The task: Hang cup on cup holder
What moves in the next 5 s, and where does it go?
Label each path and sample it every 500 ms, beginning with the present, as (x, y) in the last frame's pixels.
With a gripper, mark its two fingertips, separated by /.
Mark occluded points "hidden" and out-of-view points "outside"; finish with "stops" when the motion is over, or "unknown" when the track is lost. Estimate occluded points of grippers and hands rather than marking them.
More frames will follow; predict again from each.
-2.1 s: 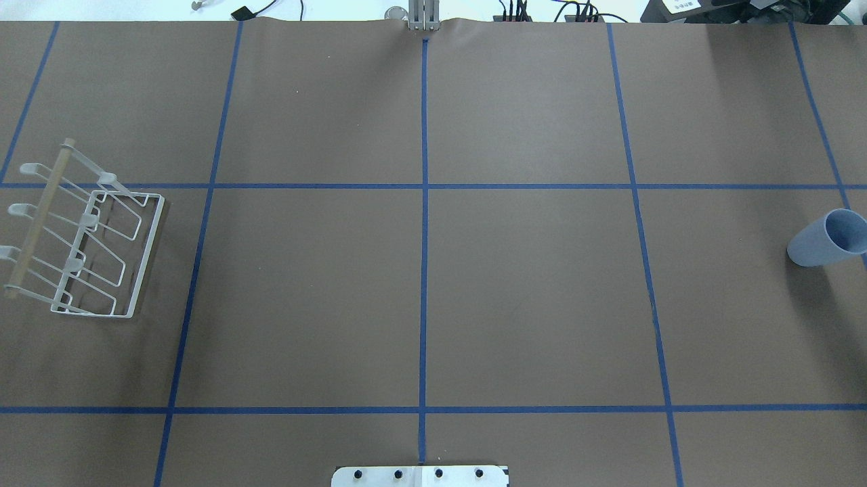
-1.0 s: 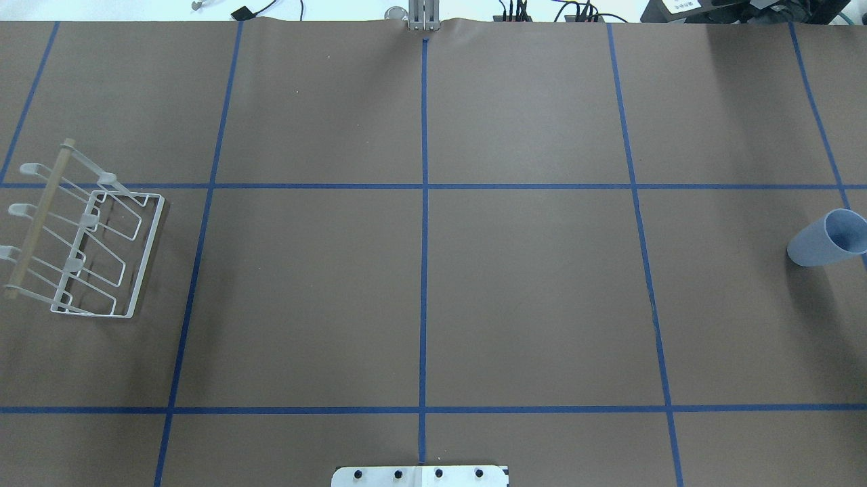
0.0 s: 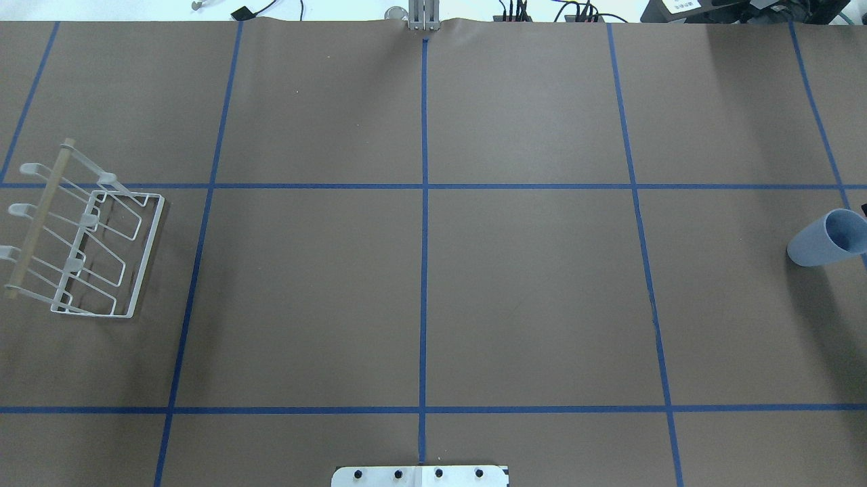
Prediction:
light blue cup: (828, 238) (828, 238) (826, 236) (819, 224) (801, 198) (783, 171) (768, 149) (767, 152) (743, 173) (679, 187) (579, 217)
robot's left gripper: outside outside outside outside outside outside outside (29, 105)/(40, 100) (169, 149)/(175, 110) (293, 232)/(304, 190) (368, 291)/(383, 242)
robot's right gripper: (859, 215)/outside (843, 232)/outside (853, 232)/(861, 230) (848, 217)/(850, 217) (834, 188)/(835, 188) (809, 164)/(811, 164) (804, 152)/(804, 152) (805, 166)/(805, 167) (773, 183)/(772, 184) (695, 197)/(694, 198) (593, 226)/(592, 227)

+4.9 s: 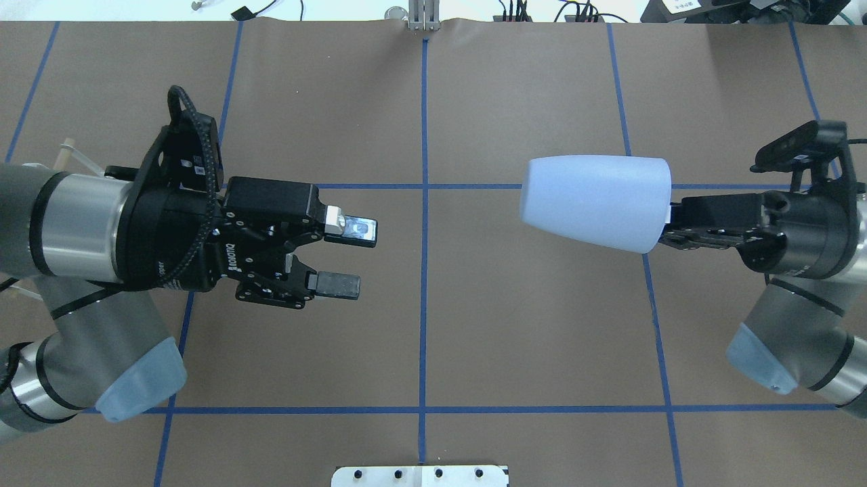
light blue cup: (599, 202) (516, 266) (479, 300) (455, 321) (447, 322) (447, 318) (448, 312) (448, 310) (445, 309) (420, 265) (393, 221)
robot's left gripper: (353, 282)/(367, 234) (390, 304)/(406, 256) (394, 303)/(412, 254) (396, 302)/(415, 254) (398, 304)/(417, 257) (401, 311)/(419, 267) (400, 316)/(417, 273) (407, 314)/(419, 281) (403, 313)/(414, 282) (390, 289)/(400, 260) (354, 227)/(367, 199)
robot's right gripper: (617, 213)/(615, 214) (538, 271)/(537, 271) (497, 310)/(496, 310) (481, 322)/(480, 322) (475, 323)/(475, 322) (477, 317)/(476, 317) (477, 314)/(477, 313) (479, 309)/(478, 309) (514, 296)/(497, 294) (564, 251)/(559, 254) (607, 188)/(627, 201)

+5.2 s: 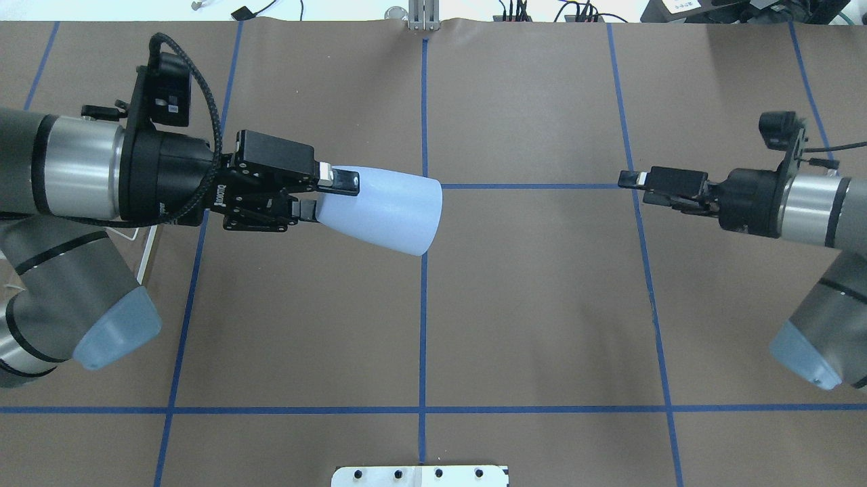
light blue cup: (383, 210) (299, 157) (206, 144) (146, 136) (114, 141) (104, 141) (101, 144) (100, 152) (93, 174) stops
robot's left gripper: (340, 211)/(358, 185) (272, 156)/(302, 137) (173, 135)/(215, 127) (82, 116)/(130, 120) (63, 119)/(112, 129) (60, 116)/(107, 129) (67, 114)/(112, 128) (64, 130)/(107, 144) (58, 152)/(99, 165) (60, 157)/(100, 169) (70, 156)/(109, 167)
robot's right gripper: (632, 170)/(657, 187) (707, 152)/(746, 163) (777, 164)/(828, 162) (866, 181)/outside outside stops

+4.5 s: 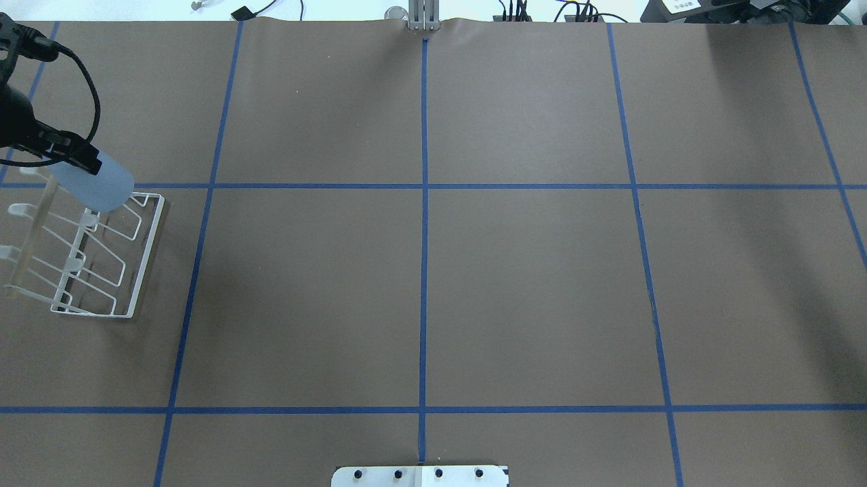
light blue cup: (92, 179) (98, 178) (106, 180) (120, 188) (130, 194) (128, 190) (123, 184) stops
robot's left gripper: (59, 156)/(100, 168) (70, 156)/(109, 167) (77, 161)/(115, 171) (89, 167)/(126, 177) (89, 167)/(138, 181) (61, 145)/(112, 162) outside outside outside outside outside

